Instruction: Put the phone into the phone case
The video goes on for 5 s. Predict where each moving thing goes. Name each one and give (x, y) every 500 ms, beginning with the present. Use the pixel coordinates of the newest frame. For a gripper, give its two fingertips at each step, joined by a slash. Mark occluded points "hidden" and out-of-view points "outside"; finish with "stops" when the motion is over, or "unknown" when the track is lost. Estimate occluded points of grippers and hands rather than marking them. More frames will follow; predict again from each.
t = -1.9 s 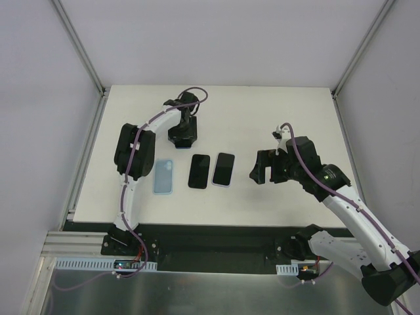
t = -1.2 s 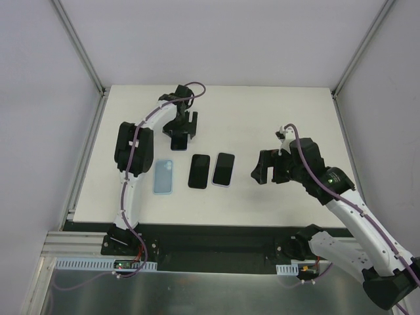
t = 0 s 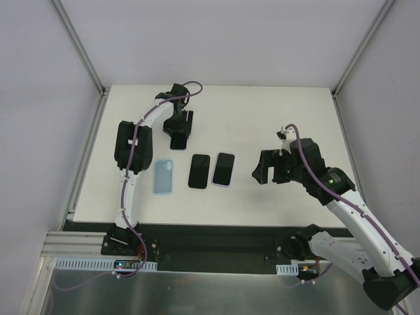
black phone: (179, 135) (171, 145) (164, 157) (161, 174) stops
robot's left gripper: (174, 135)/(188, 137) (171, 134)/(186, 135) (155, 160)/(172, 160) (152, 177)/(169, 177) (153, 177)/(169, 177) (154, 177)/(170, 177) (154, 173)/(174, 173) (147, 165)/(150, 165) (153, 171)/(155, 170) (152, 169)/(160, 165) (149, 170)/(152, 168)
robot's right gripper: (254, 174)/(275, 170) (254, 174)/(275, 171) (254, 176)/(274, 173) (252, 176)/(273, 174) (252, 176)/(273, 174) (252, 176)/(273, 174) (252, 176)/(273, 174) (251, 176)/(271, 173) (232, 179)/(252, 176) (210, 179)/(229, 177) (180, 173)/(191, 173)

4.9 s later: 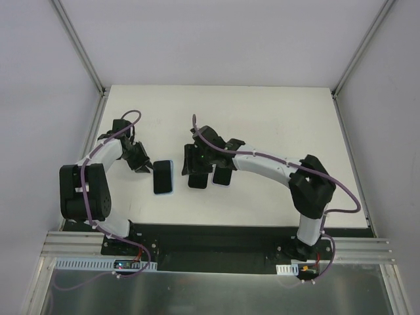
robot's left gripper: (150, 170)/(154, 168) (152, 173)/(153, 172) (155, 172)/(156, 171) (158, 173)/(158, 172) (151, 174)/(157, 170) (158, 181)/(160, 179) (162, 181)/(163, 180) (160, 181)/(164, 176) (162, 173)/(164, 172) (159, 174)/(164, 170) (154, 175)/(158, 172)
robot's right gripper: (184, 173)/(194, 173) (173, 177)/(185, 177) (168, 175)/(179, 175) (170, 175)/(178, 175) (177, 173)/(178, 173) (176, 172)/(178, 172) (174, 174)/(178, 174) (174, 174)/(178, 174) (171, 175)/(178, 175) stops

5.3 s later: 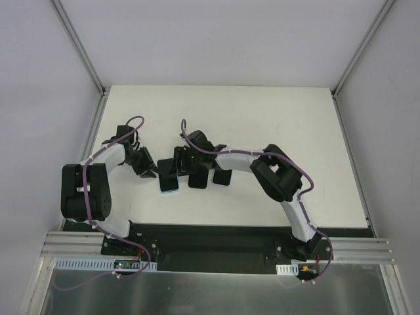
black phone: (168, 175) (168, 175) (168, 175) (168, 175) (168, 175) (168, 175) (168, 175) (172, 172) (177, 165) (182, 165) (183, 168)
light blue phone case: (168, 176) (168, 176) (168, 176) (168, 176) (168, 176) (168, 176) (169, 176) (172, 172) (177, 166) (182, 165) (183, 169)
robot's left gripper: (156, 175)/(160, 172) (159, 175)/(161, 174) (160, 175)/(161, 174) (160, 175)/(161, 174) (160, 175)/(161, 174) (160, 175)/(161, 174) (160, 175)/(161, 174) (154, 172)/(164, 162) (165, 162)/(172, 155) (171, 155)/(172, 153) (172, 158)/(173, 155)
robot's right gripper: (170, 174)/(179, 175) (169, 174)/(178, 175) (168, 173)/(176, 176) (170, 173)/(175, 176) (170, 173)/(174, 176) (169, 173)/(174, 176) (173, 175)/(174, 176) (180, 174)/(181, 174) (186, 164)/(186, 165) (188, 165)/(188, 166) (190, 167)/(190, 168)

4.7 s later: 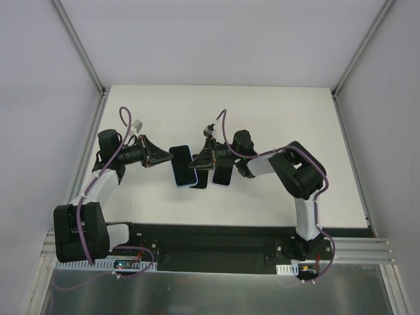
black phone: (183, 166) (184, 171) (184, 175) (185, 173) (188, 164) (190, 159) (191, 159) (192, 159) (192, 159) (191, 163) (189, 160)
light blue phone case: (183, 167) (184, 171) (184, 176) (185, 174) (188, 164) (190, 160) (191, 160) (192, 160) (192, 160) (191, 164) (189, 160)
robot's left gripper: (172, 154)/(172, 154) (169, 159)/(173, 152) (175, 156)/(175, 155) (177, 158)/(178, 158) (178, 168)/(183, 162) (185, 168)/(185, 168) (186, 171)/(188, 167) (187, 171)/(187, 171) (187, 172)/(190, 168) (189, 167)/(190, 166) (187, 164)/(188, 163)
robot's right gripper: (189, 166)/(189, 167) (191, 169)/(191, 170) (189, 174)/(189, 175) (190, 177)/(190, 178) (193, 164)/(193, 165) (195, 158)/(195, 162) (196, 159)/(196, 160) (196, 155)/(196, 160) (196, 160)/(196, 160) (196, 163)/(197, 167) (193, 170)/(193, 173)

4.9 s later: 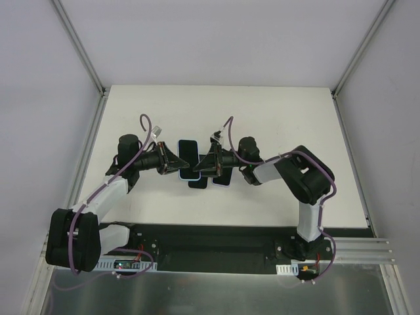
black phone: (189, 160) (187, 161) (183, 161) (178, 161) (180, 165) (179, 166) (176, 168) stops
light blue phone case: (189, 160) (187, 161) (183, 161) (178, 161) (180, 166) (179, 167) (176, 168) stops
robot's left gripper: (188, 164)/(188, 163) (186, 164)/(186, 163) (182, 165)/(183, 165) (177, 164)/(178, 163) (177, 170)/(178, 170) (174, 173)/(176, 171) (164, 175)/(173, 170) (168, 160)/(170, 159) (177, 163)/(178, 163) (181, 165)/(182, 164) (180, 154)/(186, 152)
robot's right gripper: (193, 169)/(193, 173) (193, 171)/(193, 171) (198, 167)/(200, 175) (208, 167)/(217, 167) (220, 173)/(233, 168) (224, 175)/(237, 170) (225, 174)/(240, 169) (232, 173)/(249, 170) (235, 175)/(253, 171) (236, 175)/(255, 171) (241, 173)/(260, 169)

